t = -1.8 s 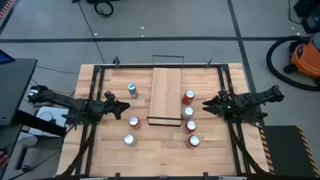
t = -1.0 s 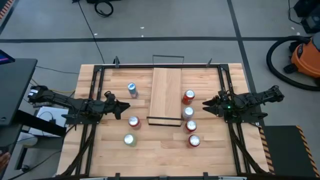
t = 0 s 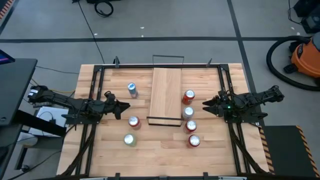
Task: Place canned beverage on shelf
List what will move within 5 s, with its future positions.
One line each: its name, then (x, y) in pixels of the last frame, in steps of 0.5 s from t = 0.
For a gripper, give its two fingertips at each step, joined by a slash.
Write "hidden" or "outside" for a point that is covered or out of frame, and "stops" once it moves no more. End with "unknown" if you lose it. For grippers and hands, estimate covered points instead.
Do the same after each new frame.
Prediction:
robot's left gripper: (130, 104)/(131, 106) (130, 104)/(131, 106) (128, 92)/(129, 93) (126, 91)/(124, 92) (136, 88)/(136, 90) (136, 90)/(138, 94) (129, 85)/(133, 90) (132, 85)/(137, 93) (132, 80)/(136, 90) (132, 78)/(135, 89) (133, 83)/(134, 93)
robot's right gripper: (202, 108)/(202, 103) (202, 108)/(202, 103) (202, 108)/(202, 103) (202, 108)/(202, 103) (207, 100)/(203, 98) (211, 94)/(205, 94) (203, 84)/(203, 81) (195, 86)/(198, 78) (192, 88)/(196, 78) stops

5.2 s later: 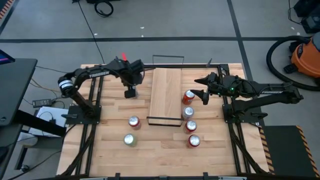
robot's left gripper: (133, 85)/(133, 94) (132, 88)/(133, 94) (143, 79)/(145, 86) (153, 70)/(155, 77) (151, 71)/(154, 78) (157, 90)/(160, 96) (154, 96)/(156, 104) (148, 104)/(152, 111) (150, 105)/(155, 111) (149, 108)/(155, 114) (150, 108)/(156, 113)

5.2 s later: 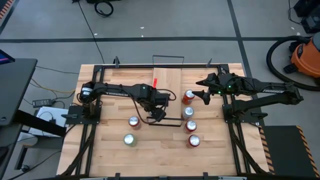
robot's left gripper: (149, 108)/(156, 114) (150, 109)/(156, 114) (149, 108)/(158, 115) (150, 110)/(158, 117) (150, 109)/(158, 116) (151, 104)/(159, 111) (152, 99)/(160, 106) (163, 95)/(170, 102) (161, 91)/(167, 100) (156, 88)/(161, 97) (151, 91)/(152, 103)
robot's right gripper: (192, 92)/(196, 83) (192, 92)/(196, 83) (192, 92)/(196, 83) (192, 92)/(196, 83) (192, 92)/(196, 83) (192, 92)/(196, 83) (192, 92)/(195, 83) (194, 101)/(196, 91) (189, 109)/(191, 97) (188, 113)/(189, 101) (187, 113)/(189, 100)

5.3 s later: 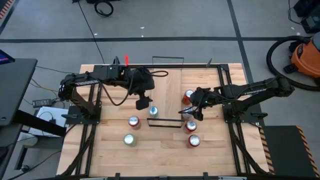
orange-red can: (189, 98) (189, 98) (189, 98) (189, 98) (189, 98) (189, 98) (189, 98) (189, 98) (188, 97) (189, 92) (182, 89)
robot's left gripper: (151, 89)/(152, 101) (131, 108)/(130, 120) (126, 124)/(128, 137) (130, 129)/(132, 142) (139, 121)/(141, 133) (145, 109)/(147, 121) (145, 104)/(147, 116) (143, 98)/(146, 110) (144, 95)/(146, 107) (142, 85)/(144, 96) (141, 81)/(144, 92)
robot's right gripper: (187, 113)/(189, 100) (187, 106)/(189, 93) (187, 108)/(189, 94) (188, 111)/(189, 98) (189, 111)/(190, 98) (189, 99)/(193, 87) (187, 96)/(191, 85) (187, 100)/(191, 89) (187, 101)/(190, 92) (189, 96)/(192, 87) (181, 95)/(182, 85)

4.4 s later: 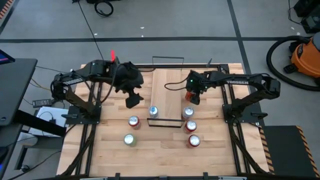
orange-red can: (191, 93) (183, 87) (180, 96) (176, 105) stops
robot's left gripper: (141, 87)/(143, 99) (141, 81)/(144, 92) (141, 81)/(143, 92) (140, 81)/(143, 92) (137, 82)/(139, 93) (136, 81)/(139, 92) (135, 82)/(138, 93) (133, 98)/(134, 109) (132, 111)/(133, 121) (134, 113)/(135, 124) (134, 116)/(134, 128)
robot's right gripper: (190, 98)/(192, 90) (182, 93)/(184, 83) (177, 104)/(178, 94) (176, 109)/(177, 99) (174, 109)/(174, 99) (176, 111)/(175, 101) (176, 112)/(176, 100) (178, 109)/(179, 97) (181, 100)/(183, 87) stops

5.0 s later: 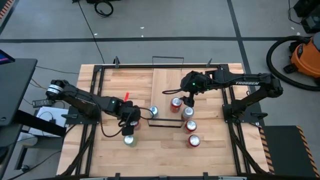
dark red can: (134, 123) (134, 120) (134, 117) (143, 106) (153, 96) (157, 100) (157, 102) stops
robot's left gripper: (134, 116)/(134, 128) (134, 116)/(136, 127) (133, 111)/(136, 120) (140, 95)/(143, 104) (151, 90)/(153, 100) (156, 93)/(158, 102) stops

